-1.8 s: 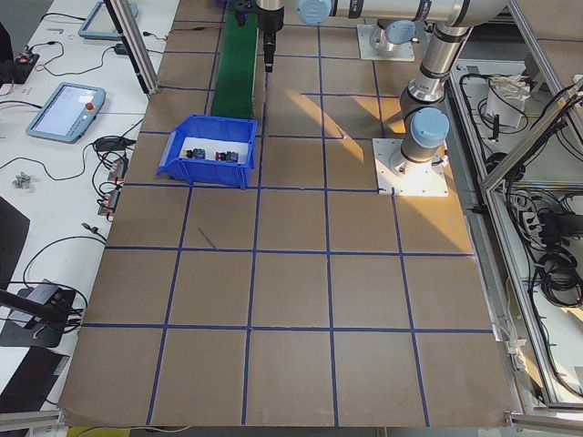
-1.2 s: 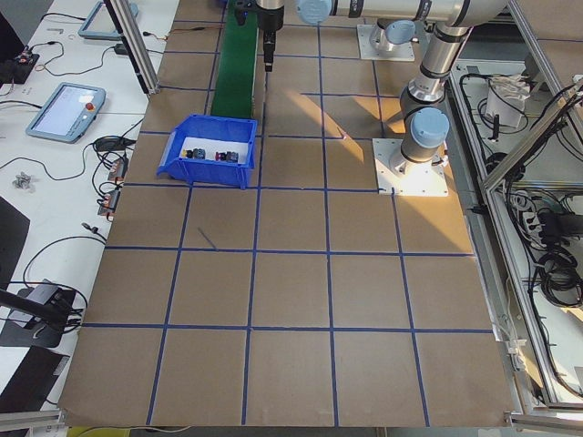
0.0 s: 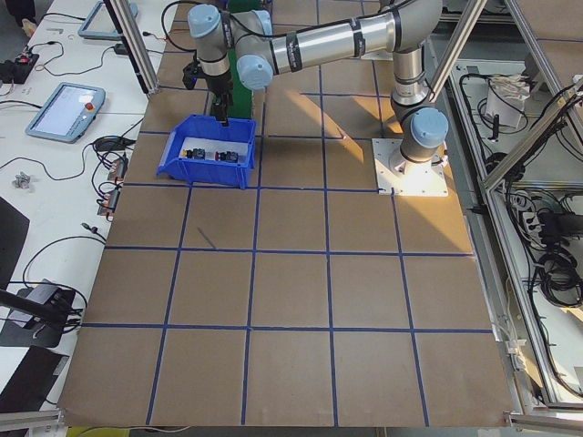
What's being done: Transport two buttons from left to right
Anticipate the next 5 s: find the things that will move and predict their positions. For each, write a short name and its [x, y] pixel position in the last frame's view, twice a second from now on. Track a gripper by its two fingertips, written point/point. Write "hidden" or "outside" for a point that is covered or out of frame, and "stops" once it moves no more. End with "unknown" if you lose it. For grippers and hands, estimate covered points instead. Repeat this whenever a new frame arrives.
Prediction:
red push button: [227, 157] [227, 157] [227, 157] [227, 157] [226, 149] [224, 138] [222, 126] [221, 105] [221, 91] stops
robot's left gripper: [227, 126]/[231, 107] [219, 147]/[225, 128] [221, 157]/[226, 139] [222, 164]/[227, 148] [226, 163]/[228, 155] [220, 155]/[222, 147] [222, 125]/[224, 117] [220, 96]/[222, 89] stops

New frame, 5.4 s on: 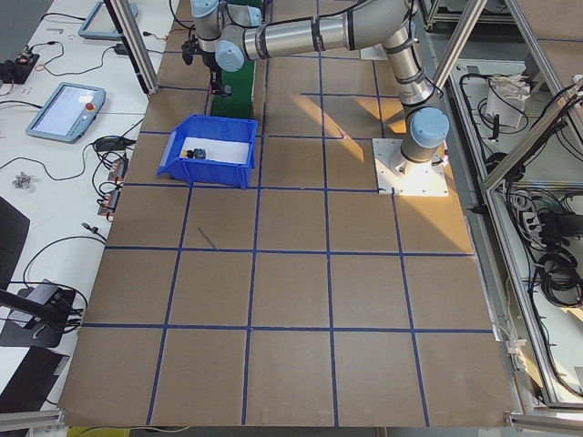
yellow push button: [195, 154] [195, 154] [195, 154] [195, 154] [195, 154] [195, 154] [195, 154] [195, 154] [195, 154] [195, 154] [198, 140]
robot's left gripper: [219, 95]/[219, 88] [219, 96]/[220, 88] [225, 99]/[226, 92] [228, 101]/[229, 93] [227, 101]/[229, 87] [223, 94]/[225, 77] [216, 104]/[214, 85] [202, 138]/[199, 118] [195, 159]/[193, 140] [194, 162]/[194, 145] [196, 163]/[196, 150]

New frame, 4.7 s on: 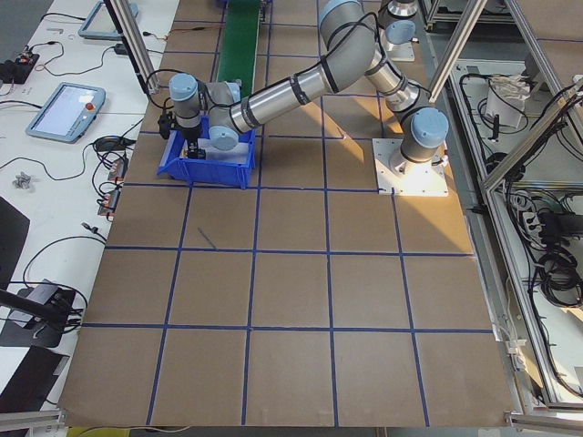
red push button: hidden hidden hidden [233, 78] [233, 76] hidden hidden hidden [234, 67] stops
yellow push button: [195, 154] [199, 133] [203, 112] [208, 94] [218, 85] [222, 92] [226, 101] [227, 99] [227, 98] stops
robot's left gripper: [196, 163]/[195, 147] [196, 160]/[196, 151] [199, 137]/[199, 128] [213, 96]/[214, 88] [220, 93]/[221, 85] [229, 105]/[230, 98] [227, 110]/[228, 102] [230, 103]/[229, 87] [247, 84]/[245, 67] [261, 78]/[261, 60] [275, 74]/[275, 56]

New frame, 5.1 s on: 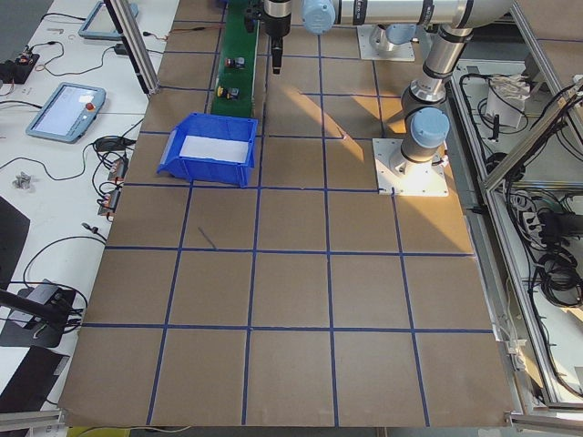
red push button: [235, 63] [235, 61] [236, 59] [236, 57] [236, 55] [237, 53] [237, 51] [237, 49] [237, 47] stops
yellow push button: [228, 93] [228, 91] [228, 88] [229, 86] [229, 84] [229, 82] [230, 80] [231, 77] [231, 75] stops

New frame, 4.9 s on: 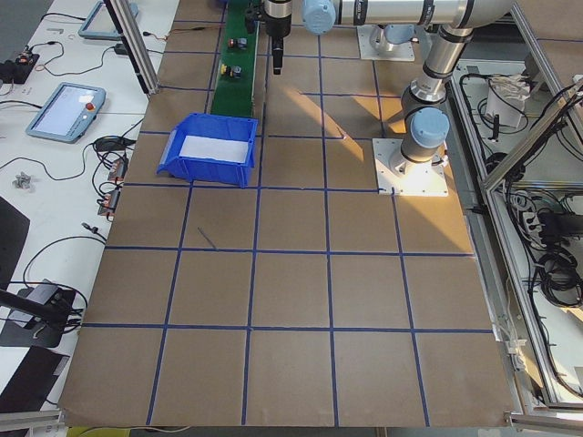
red push button: [238, 44] [238, 41] [238, 39] [239, 37] [239, 36] [239, 35] [239, 33] [240, 31] [240, 29] stops
yellow push button: [231, 71] [231, 69] [231, 67] [232, 65] [232, 63] [232, 61] [233, 59] [233, 57] [233, 55] stops
robot's right gripper: outside outside outside outside outside [238, 2]/outside [237, 5]/outside [237, 6]/outside [236, 9]/outside [238, 14]/[242, 4] [238, 24]/[241, 13]

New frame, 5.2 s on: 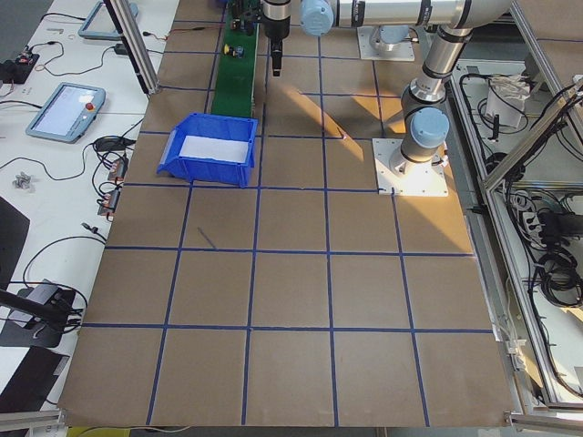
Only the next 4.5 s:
yellow push button: [234, 51] [234, 49] [234, 47] [234, 45] [235, 43] [235, 41] [235, 40] [235, 38] stops
robot's right gripper: [238, 27]/[241, 16] [242, 32]/[245, 22] [243, 31]/[245, 25] [244, 11]/[245, 6] outside outside outside outside outside outside

